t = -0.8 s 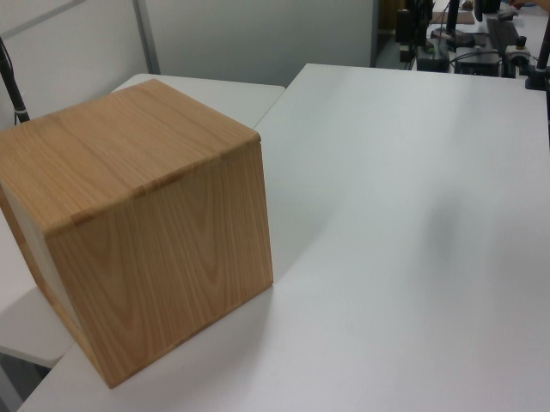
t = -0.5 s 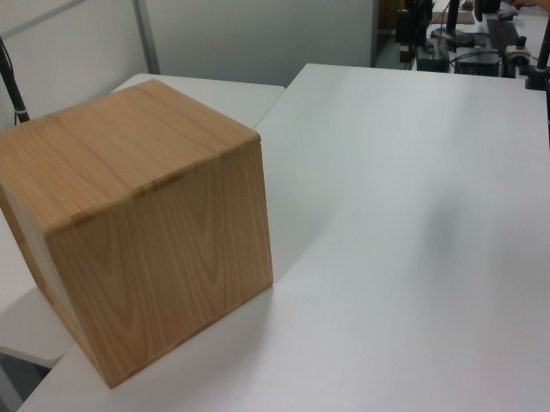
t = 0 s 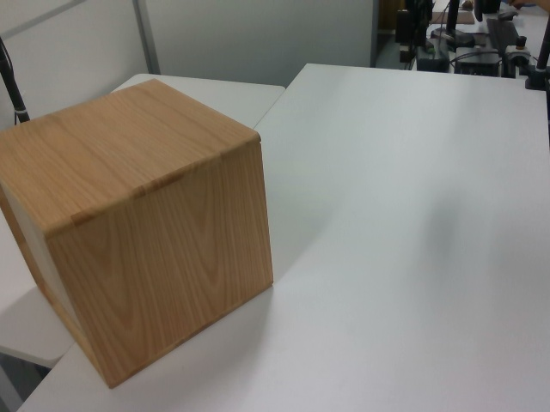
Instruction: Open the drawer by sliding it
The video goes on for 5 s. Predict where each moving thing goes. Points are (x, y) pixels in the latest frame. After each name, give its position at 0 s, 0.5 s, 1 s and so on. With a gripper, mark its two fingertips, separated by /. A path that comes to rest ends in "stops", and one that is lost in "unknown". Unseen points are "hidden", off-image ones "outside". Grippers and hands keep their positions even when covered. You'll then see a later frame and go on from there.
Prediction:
gripper: (419, 47)/(405, 63) (422, 47)/(407, 62) (387, 62)/(365, 74) (338, 74)/(307, 74) (295, 86)/(261, 72) (265, 113)/(232, 96) (242, 131)/(218, 116) (234, 132)/(214, 118) (236, 125)/(217, 110) (234, 133)/(215, 118) (225, 138)/(216, 131)

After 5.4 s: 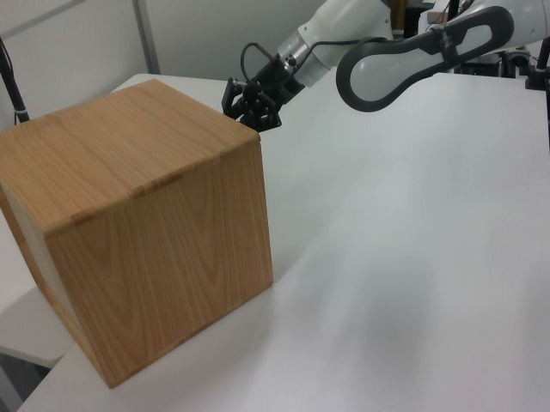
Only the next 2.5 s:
wooden drawer: hidden (197, 147) (228, 135) (252, 124) stops
gripper: (224, 137)/(217, 132) (241, 128)/(235, 124) (268, 115)/(261, 111) (289, 106)/(273, 95) (314, 96)/(289, 83) (369, 77)/(341, 76)

